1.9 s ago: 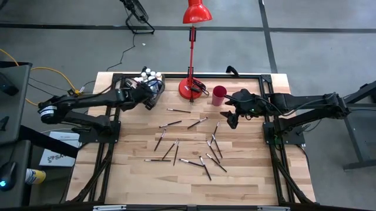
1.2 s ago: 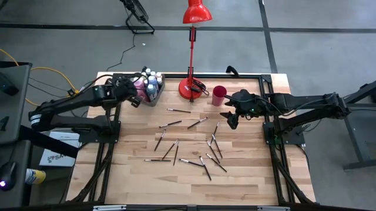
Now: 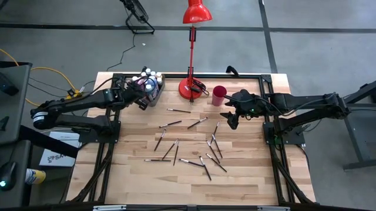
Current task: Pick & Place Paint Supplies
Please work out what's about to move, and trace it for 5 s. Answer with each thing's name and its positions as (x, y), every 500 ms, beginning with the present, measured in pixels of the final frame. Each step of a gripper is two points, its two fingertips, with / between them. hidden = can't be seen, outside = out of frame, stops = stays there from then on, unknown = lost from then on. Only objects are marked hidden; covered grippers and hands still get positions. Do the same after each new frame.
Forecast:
robot's left gripper: (139, 91)/(139, 91) (142, 90)/(142, 90) (148, 89)/(148, 89) (155, 98)/(155, 98) (153, 99)/(153, 99) stops
robot's right gripper: (220, 114)/(225, 105) (220, 114)/(225, 105) (223, 114)/(230, 111) (218, 119)/(227, 120) (216, 121)/(225, 123) (216, 117)/(225, 120) (216, 118)/(225, 121) (216, 122)/(225, 125) (217, 123)/(224, 125) (219, 125)/(223, 126) (220, 126)/(222, 127)

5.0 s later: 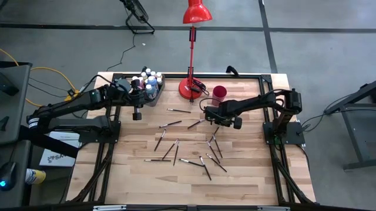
thin black paintbrush: (214, 133) (218, 134) (218, 131) (218, 124) (220, 94) stops
thin black paintbrush: (217, 147) (224, 147) (235, 147) (245, 147) (253, 149) (260, 150) (262, 150) stops
robot's right gripper: (220, 126)/(222, 127) (220, 126)/(220, 126) (220, 121)/(220, 121) (219, 110)/(219, 110) (227, 76)/(227, 76) (220, 74)/(220, 74) (219, 83)/(221, 82) (228, 98)/(232, 99) (254, 133)/(257, 133) (262, 148)/(262, 148) (267, 155)/(267, 155)

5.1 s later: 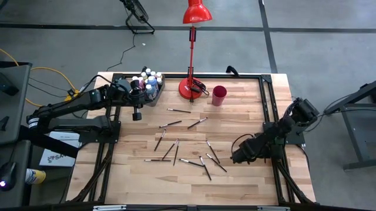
thin black paintbrush: (264, 151) (260, 149) (255, 147) (247, 145) (241, 143) (237, 142) (233, 141) (230, 141) (230, 141) (229, 139) (227, 133)
robot's right gripper: (268, 154)/(268, 154) (269, 151)/(269, 151) (264, 150)/(264, 150) (259, 144)/(259, 144) (249, 131)/(251, 132) (235, 127)/(241, 128) (233, 128)/(238, 130) (233, 129)/(235, 129) stops

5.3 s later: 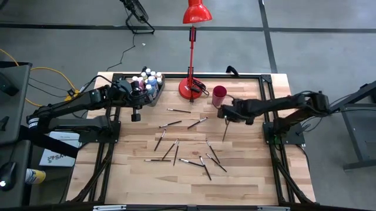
thin black paintbrush: (226, 130) (224, 106) (218, 94) hidden hidden (219, 96) stops
robot's left gripper: (151, 102)/(151, 102) (151, 102)/(151, 102) (151, 102)/(151, 102) (151, 102)/(151, 102) (151, 102)/(151, 102) (151, 102)/(151, 102) (149, 105)/(149, 105) (148, 109)/(148, 109) (136, 107)/(136, 107) (134, 111)/(134, 111) (134, 112)/(134, 112)
robot's right gripper: (229, 117)/(230, 117) (221, 77)/(221, 77) (219, 73)/(219, 73) (220, 82)/(220, 82) (218, 89)/(222, 88) (212, 116)/(215, 116) (201, 126)/(202, 125) (202, 126)/(202, 125) (204, 135)/(204, 135) (204, 139)/(208, 137) (205, 141)/(209, 139)

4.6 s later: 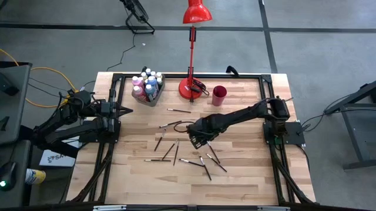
thin black paintbrush: (213, 152) (213, 152) (213, 152) (213, 150) (216, 131) (218, 97) stops
robot's right gripper: (204, 140)/(208, 137) (205, 141)/(209, 139) (205, 144)/(208, 142) (207, 143)/(207, 143) (213, 116)/(213, 116) (226, 68)/(226, 68) (224, 73)/(224, 73) (219, 78)/(221, 78) (215, 83)/(220, 82) (207, 109)/(210, 108) (207, 134)/(210, 132)

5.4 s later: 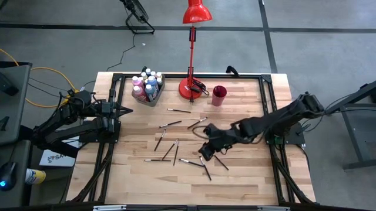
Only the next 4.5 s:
thin black paintbrush: (219, 160) (219, 160) (219, 160) (219, 160) (219, 160) (219, 158) (220, 156) (220, 144) (221, 110) (216, 96)
robot's right gripper: (199, 151)/(202, 149) (202, 162)/(205, 159) (208, 155)/(211, 151) (208, 151)/(211, 147) (209, 152)/(212, 149) (210, 152)/(210, 152) (210, 149)/(210, 149) (213, 128)/(213, 128) (226, 77)/(226, 77) (226, 72)/(226, 72)

